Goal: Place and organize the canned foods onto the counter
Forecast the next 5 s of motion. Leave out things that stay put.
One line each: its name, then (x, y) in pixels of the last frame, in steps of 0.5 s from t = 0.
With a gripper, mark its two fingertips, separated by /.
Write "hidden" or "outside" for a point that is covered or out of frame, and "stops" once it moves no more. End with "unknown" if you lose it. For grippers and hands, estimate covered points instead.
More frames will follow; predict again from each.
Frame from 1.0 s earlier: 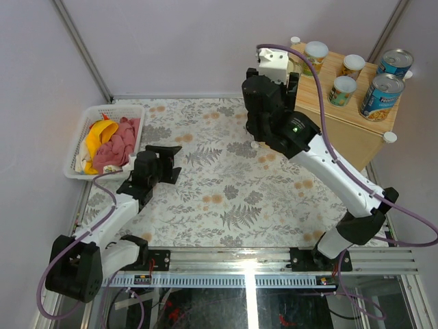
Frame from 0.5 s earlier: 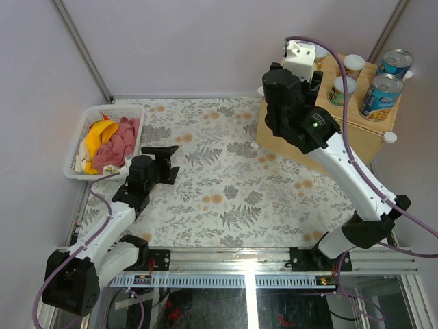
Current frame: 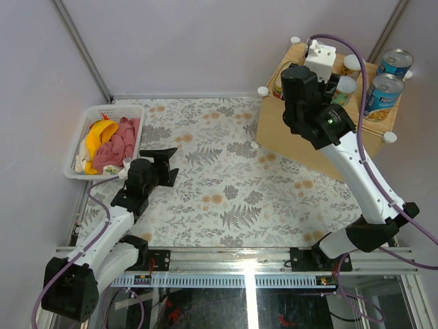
robot's right gripper: (299, 85)/(323, 91) (299, 88)/(323, 93) (300, 94)/(323, 99) (300, 95)/(322, 100) (301, 93)/(322, 98) stops

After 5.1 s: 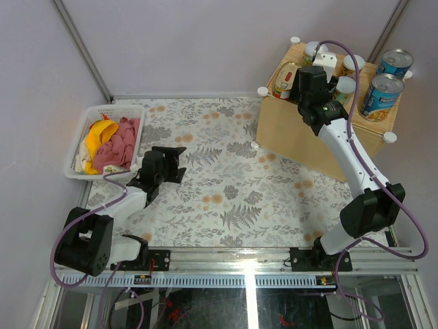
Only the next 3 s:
robot's left gripper: (184, 167)/(184, 148) (184, 167)/(184, 148) (185, 165)/(184, 146) (185, 163)/(184, 144) (184, 146)/(186, 128) (175, 137)/(185, 121) (167, 143)/(181, 129)
robot's right gripper: (300, 91)/(321, 96) (298, 92)/(323, 98) (299, 92)/(324, 97) (298, 88)/(324, 94) (280, 80)/(308, 82) (229, 122)/(255, 112) (222, 160)/(243, 149)

